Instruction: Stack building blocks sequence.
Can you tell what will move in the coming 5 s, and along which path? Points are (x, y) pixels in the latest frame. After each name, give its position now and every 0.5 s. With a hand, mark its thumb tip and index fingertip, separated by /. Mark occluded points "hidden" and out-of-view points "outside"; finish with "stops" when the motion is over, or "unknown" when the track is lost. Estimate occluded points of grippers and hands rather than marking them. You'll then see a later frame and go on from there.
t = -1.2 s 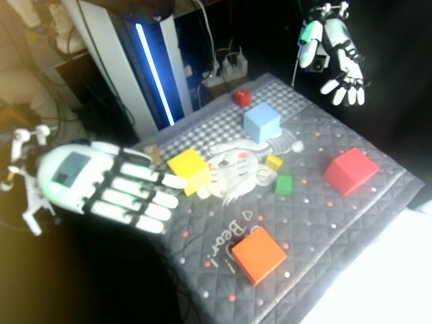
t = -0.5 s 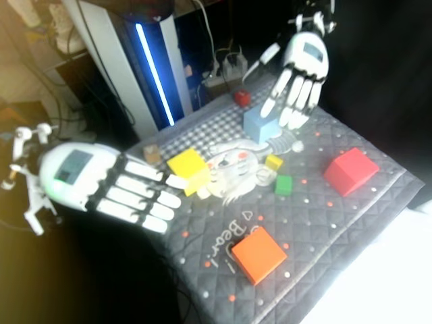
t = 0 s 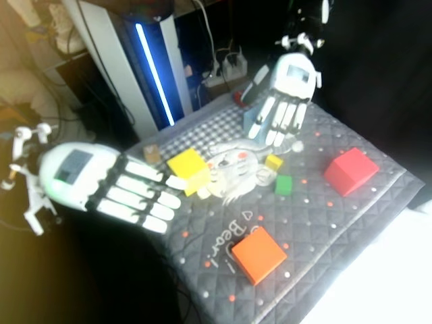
light blue cube: (262, 123) (267, 122) (308, 111) (365, 131) (369, 147) (368, 152) stops
large yellow cube: (190, 171) (190, 171) (190, 171) (190, 171) (190, 171) (190, 171) (190, 171) (190, 171) (190, 171) (191, 171) (205, 173)
left robot hand: (153, 171)/(187, 184) (153, 172)/(187, 185) (153, 172)/(187, 186) (153, 173)/(187, 186) (153, 174)/(188, 187) (153, 174)/(188, 188) (158, 169)/(195, 183) (169, 156)/(213, 160) (175, 153)/(223, 145) (179, 162)/(223, 164) (192, 161)/(233, 165)
right robot hand: (242, 101)/(251, 137) (256, 107)/(259, 139) (293, 99)/(310, 124) (338, 126)/(373, 147) (342, 141)/(377, 168) (339, 146)/(389, 181) (323, 132)/(399, 164) (292, 95)/(370, 108) (277, 79)/(339, 78) (282, 81)/(346, 81) (281, 82)/(342, 86)

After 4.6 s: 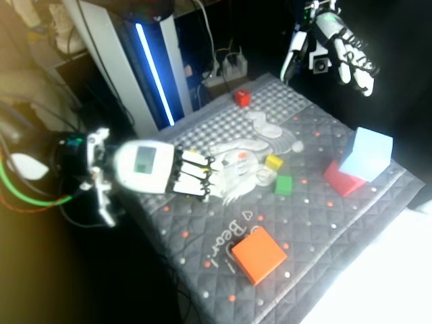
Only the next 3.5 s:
large yellow cube: (191, 171) (208, 174) (248, 208) (256, 230) (261, 246) (263, 252) stops
left robot hand: (180, 162)/(222, 167) (194, 161)/(236, 165) (235, 186)/(295, 205) (241, 210)/(295, 237) (246, 222)/(305, 253) (241, 220)/(326, 245) (202, 181)/(281, 189) (146, 119)/(190, 106)
right robot hand: (282, 81)/(346, 82) (280, 83)/(341, 87) (279, 83)/(340, 88) (276, 83)/(335, 92) (276, 85)/(334, 94) (276, 85)/(335, 95) (275, 74)/(344, 86) (273, 57)/(358, 71)

